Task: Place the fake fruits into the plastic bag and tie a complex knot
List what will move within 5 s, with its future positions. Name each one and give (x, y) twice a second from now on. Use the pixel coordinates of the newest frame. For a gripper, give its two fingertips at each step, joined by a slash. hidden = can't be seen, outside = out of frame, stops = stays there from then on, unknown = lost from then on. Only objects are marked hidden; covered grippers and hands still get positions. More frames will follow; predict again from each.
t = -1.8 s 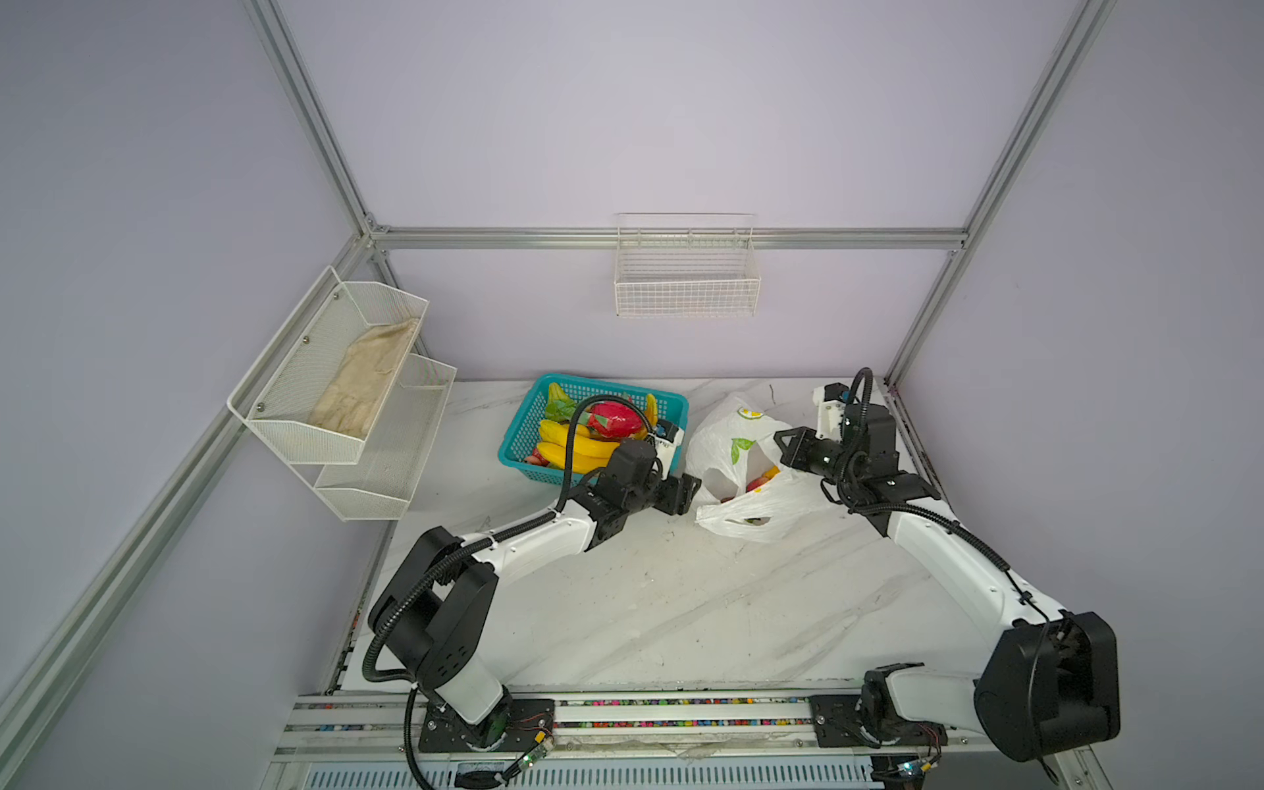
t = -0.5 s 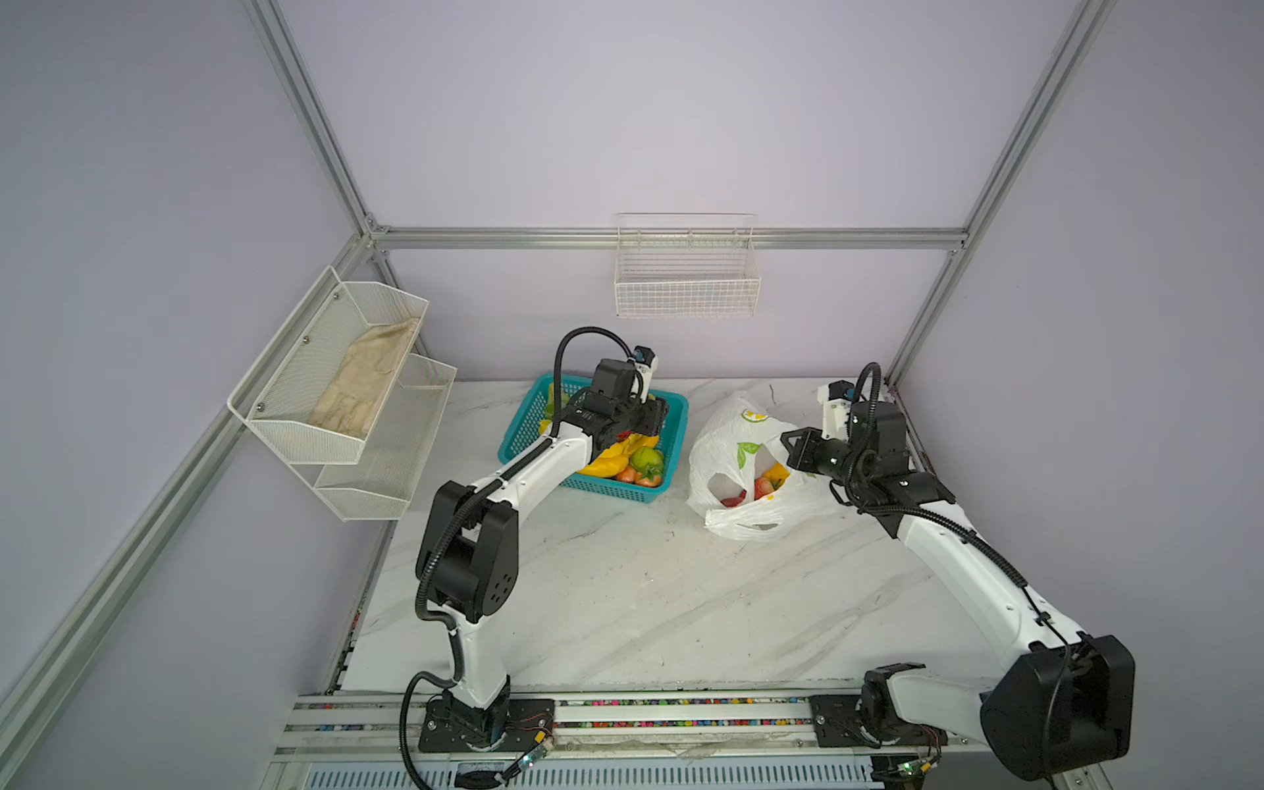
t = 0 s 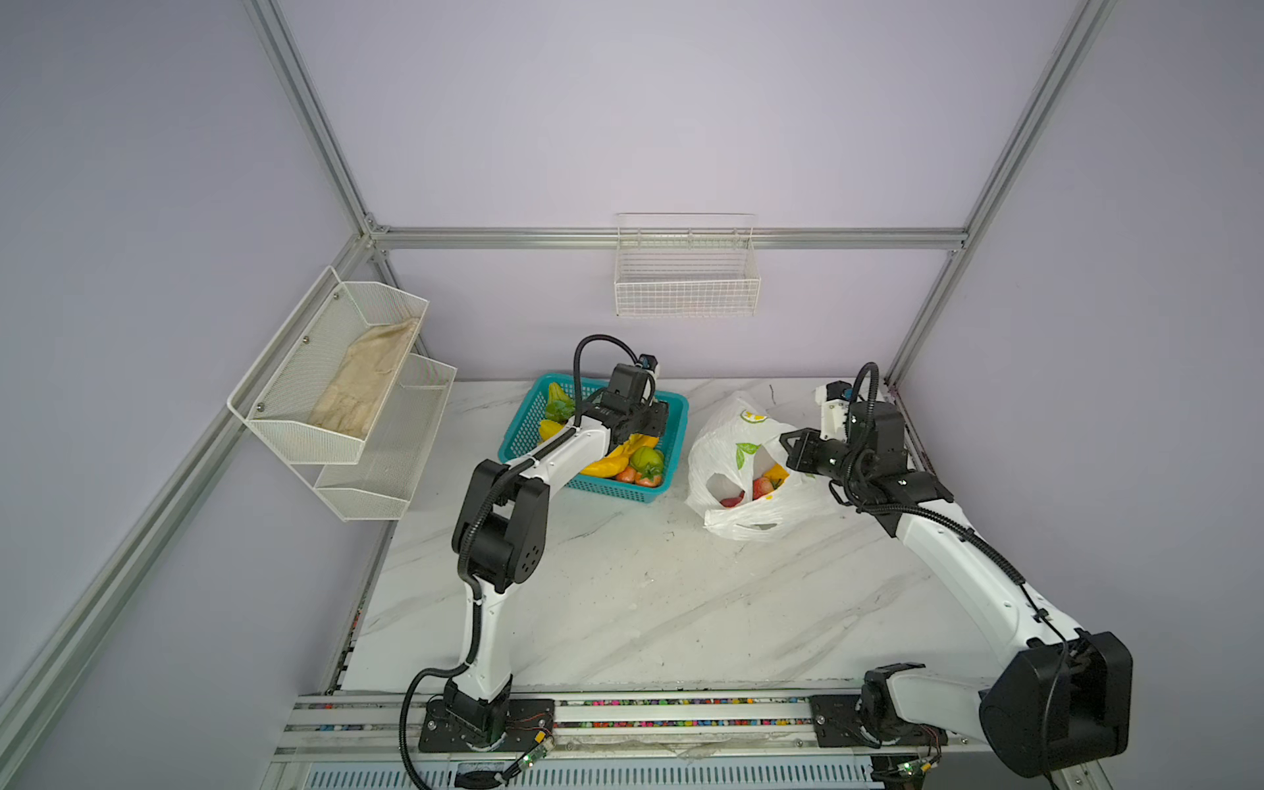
orange-yellow banana bunch: (644, 433) (644, 433) (649, 430) (658, 420) (674, 408) (701, 436) (733, 471) (750, 491) (742, 484) (745, 479) (745, 473)
robot's left gripper: (643, 408)/(668, 414) (647, 399)/(664, 401) (655, 402)/(660, 402) (666, 378)/(670, 378) (665, 371)/(669, 370) (689, 410)/(691, 411) (732, 466)/(733, 469) (737, 461)/(738, 462) (723, 451)/(725, 452) (736, 467)/(737, 467) (747, 464)/(750, 464)
robot's right gripper: (783, 437)/(783, 437) (784, 436)/(784, 436) (783, 436)/(783, 436) (784, 434)/(784, 434) (785, 433)/(785, 433) (778, 429)/(778, 429) (765, 427)/(765, 427) stops

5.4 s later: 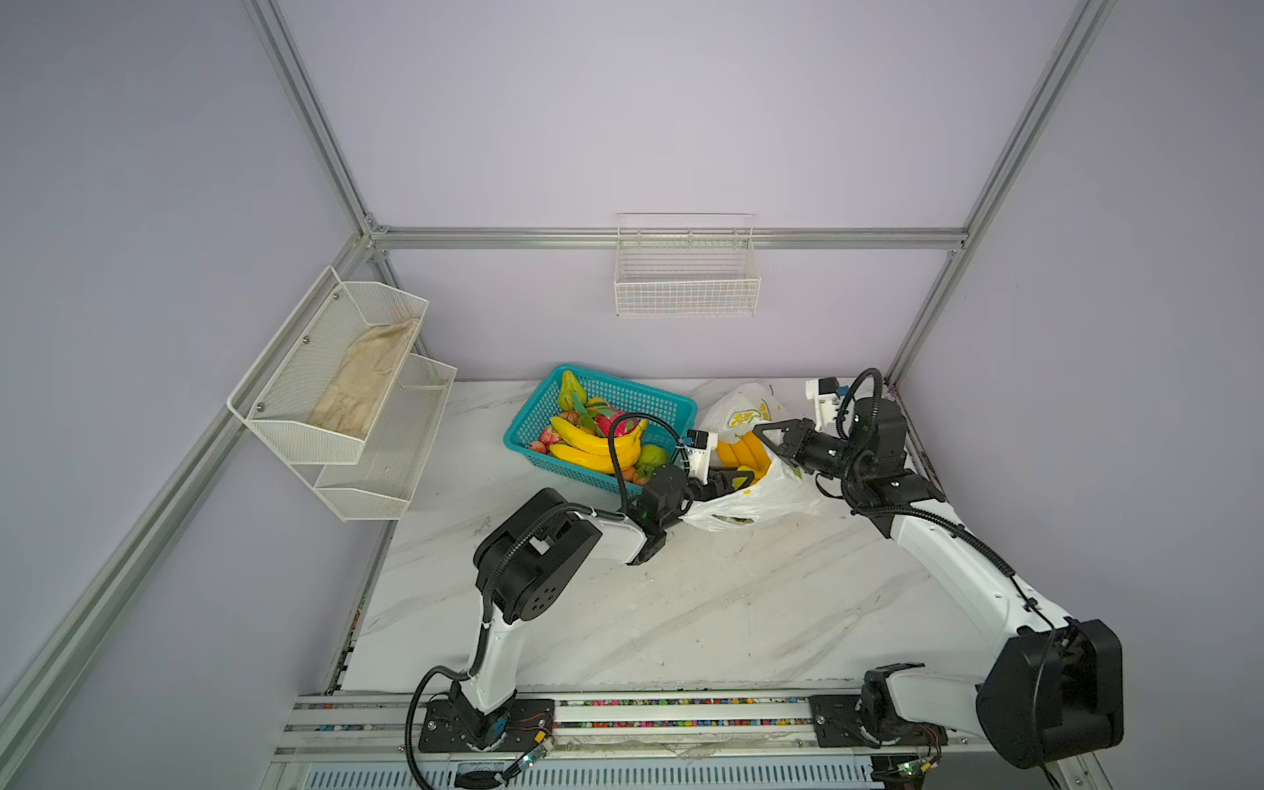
white plastic bag: (754, 462) (758, 462) (766, 462) (771, 462) (775, 462) (781, 460) (790, 454) (775, 464) (764, 472) stops
orange-yellow banana bunch: (745, 462) (747, 464) (751, 470) (755, 468) (759, 468) (766, 474) (782, 498) hidden hidden hidden hidden
robot's left gripper: (739, 470)/(753, 475) (701, 462)/(728, 474) (684, 491)/(706, 500) (698, 475)/(725, 484) (710, 479)/(724, 484) (734, 476)/(735, 477) (746, 449)/(747, 450) (683, 454)/(699, 457) (591, 416)/(616, 418) (559, 398)/(580, 397) (571, 402)/(576, 401)
robot's right gripper: (756, 429)/(756, 429) (777, 421)/(777, 421) (790, 422)/(791, 422) (799, 420)/(799, 420) (803, 416)/(803, 416) (819, 412)/(820, 412) (853, 397)/(853, 397) (832, 401)/(832, 401) (824, 403)/(824, 403) stops

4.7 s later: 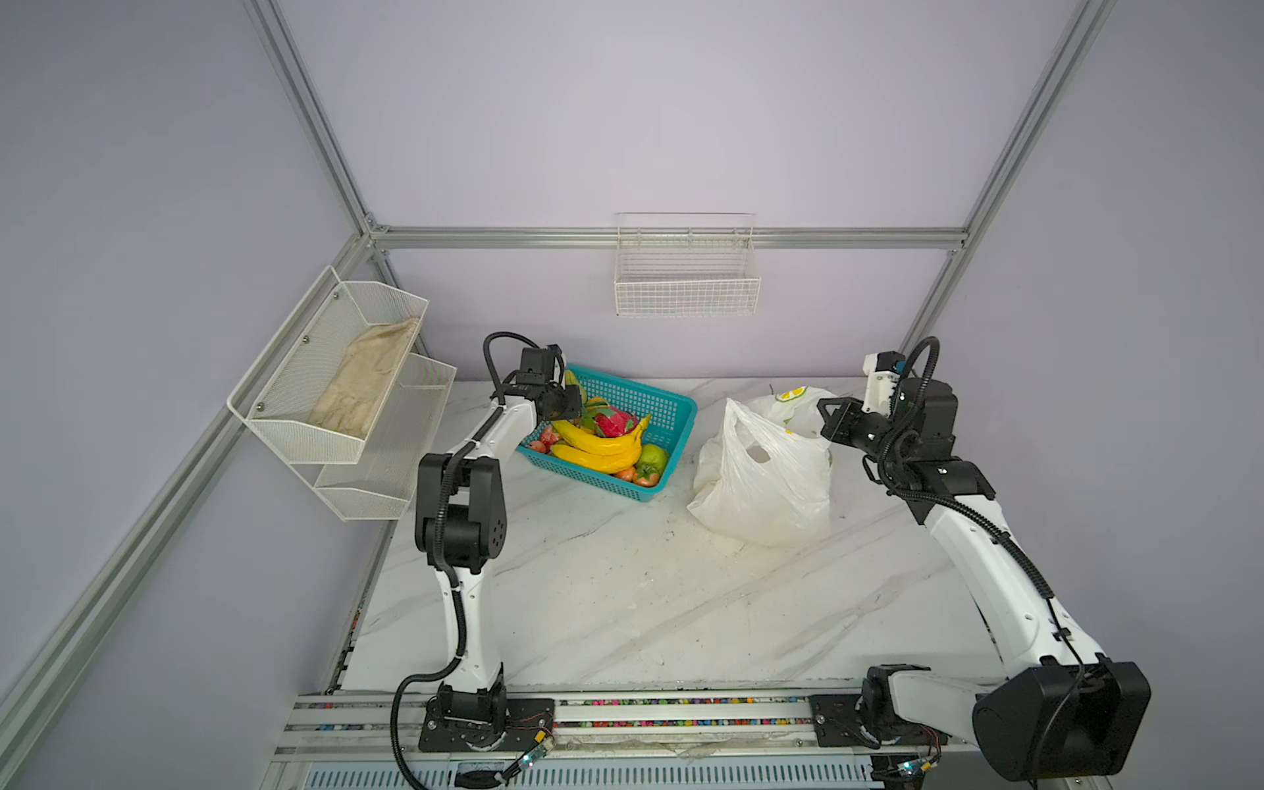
round yellow fruit: hidden hidden (569, 410) (589, 397) (686, 448) (702, 457) (737, 461) (768, 488) hidden hidden hidden
robot's left gripper: (566, 404)/(580, 403) (573, 400)/(574, 400) (568, 376)/(569, 376) (576, 359)/(577, 359) (684, 405)/(685, 406) (692, 412)/(693, 413) (732, 422)/(733, 422) (765, 443)/(765, 444) (756, 450)/(773, 463) (696, 459)/(723, 475) (690, 490)/(710, 499)
robot's right gripper: (822, 403)/(822, 403) (821, 404)/(821, 404) (821, 404)/(821, 404) (820, 404)/(820, 404) (811, 408)/(812, 408) (804, 409)/(804, 409) stops

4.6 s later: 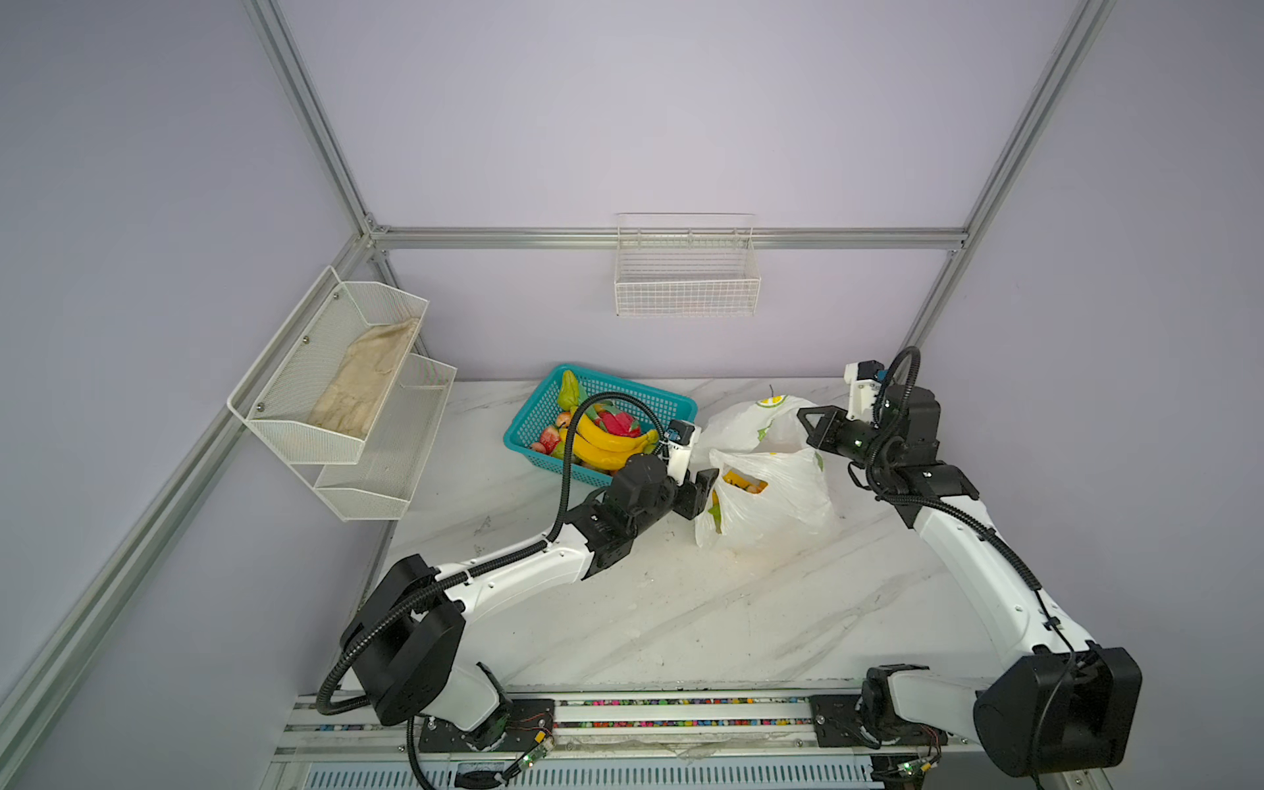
white plastic bag: (766, 472) (759, 469) (751, 467) (733, 470) stops
orange-yellow banana bunch: (741, 496) (741, 499) (742, 503) (723, 506) (718, 506) (717, 506) hidden (717, 512) stops
round yellow fruit: hidden hidden (770, 502) (745, 492) (741, 488) hidden hidden (735, 500) stops
robot's left gripper: (690, 458)/(717, 473) (700, 487)/(713, 493) (727, 464)/(728, 465) (692, 486)/(693, 486) (683, 482)/(684, 482) (680, 484)/(681, 484) (673, 486)/(674, 487) (610, 475)/(639, 485) (695, 423)/(723, 457) (693, 425)/(707, 465) (677, 421)/(679, 425)
robot's right gripper: (801, 412)/(801, 412) (800, 413)/(800, 413) (779, 387)/(779, 387) (716, 392)/(733, 393) (734, 383)/(778, 377) (686, 455)/(729, 431) (739, 438)/(748, 435) (748, 444)/(749, 443) (765, 448)/(765, 448) (782, 443)/(782, 443) (784, 443)/(784, 443)

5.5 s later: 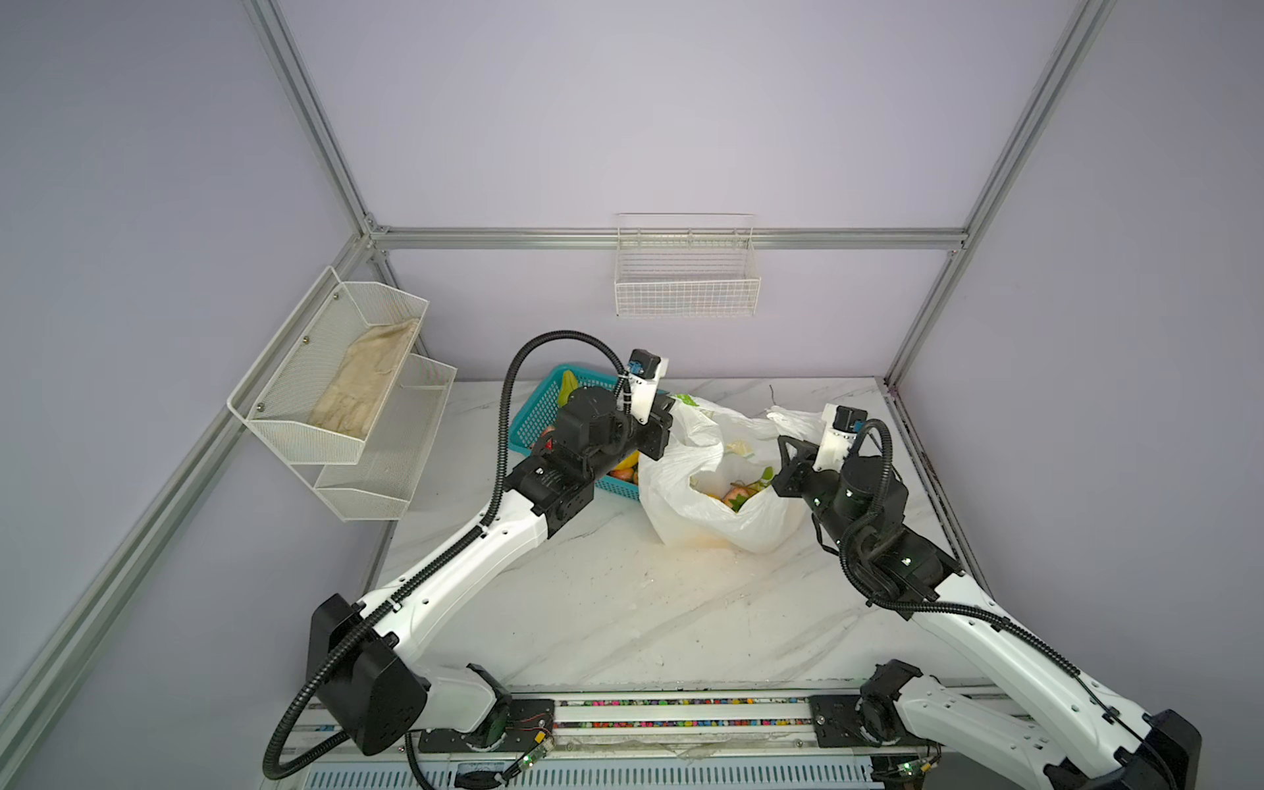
robot's left gripper: (675, 398)/(676, 399) (676, 427)/(688, 430) (653, 424)/(685, 444) (717, 463)/(729, 494) (707, 446)/(714, 485) (700, 447)/(701, 461) (694, 399)/(695, 400) (687, 428)/(706, 446) (647, 432)/(678, 455) (633, 416)/(667, 435) (679, 423)/(680, 424)
robot's right gripper: (784, 435)/(784, 435) (742, 446)/(742, 446) (728, 446)/(728, 446) (756, 444)/(756, 444) (768, 441)/(768, 441) (780, 439)/(780, 439) (788, 436)/(788, 436) (790, 440)/(790, 440) (788, 441)/(788, 441) (785, 442)/(786, 442) (774, 434)/(775, 434)

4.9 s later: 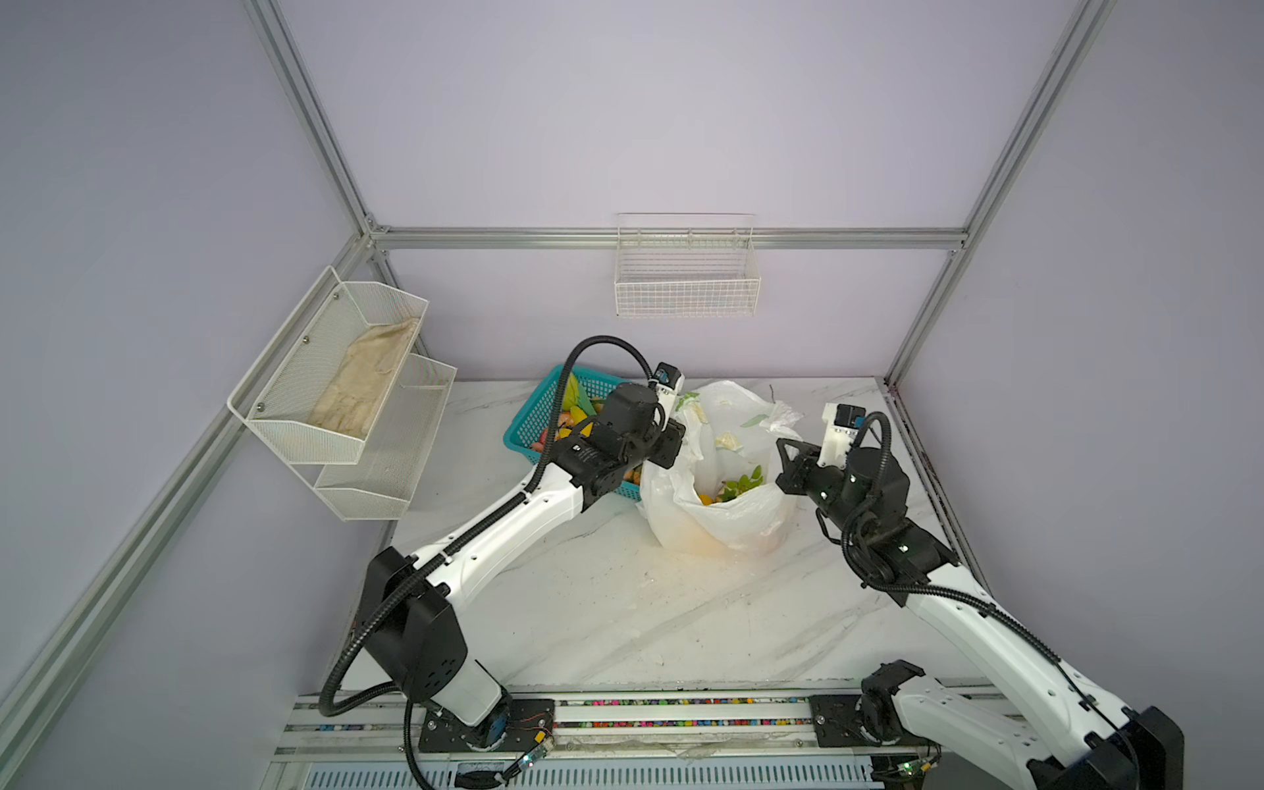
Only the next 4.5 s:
white plastic bag: (717, 470) (717, 480) (719, 476) (719, 476) (719, 476) (720, 476) (717, 476) (720, 478) (734, 476) (743, 475)
robot's left gripper: (673, 422)/(674, 423) (689, 440)/(690, 440) (675, 434)/(676, 434) (674, 432)/(675, 432) (673, 433)/(674, 433) (673, 434)/(674, 434) (672, 435)/(673, 435) (664, 435)/(667, 435) (637, 424)/(665, 429) (677, 432)/(705, 465)
robot's right gripper: (781, 439)/(781, 439) (757, 435)/(783, 436) (764, 437)/(796, 429) (712, 463)/(735, 444) (699, 460)/(720, 453) (687, 463)/(702, 462) (693, 460)/(699, 460) (719, 444)/(719, 444) (728, 420)/(729, 420) (725, 404)/(725, 404)

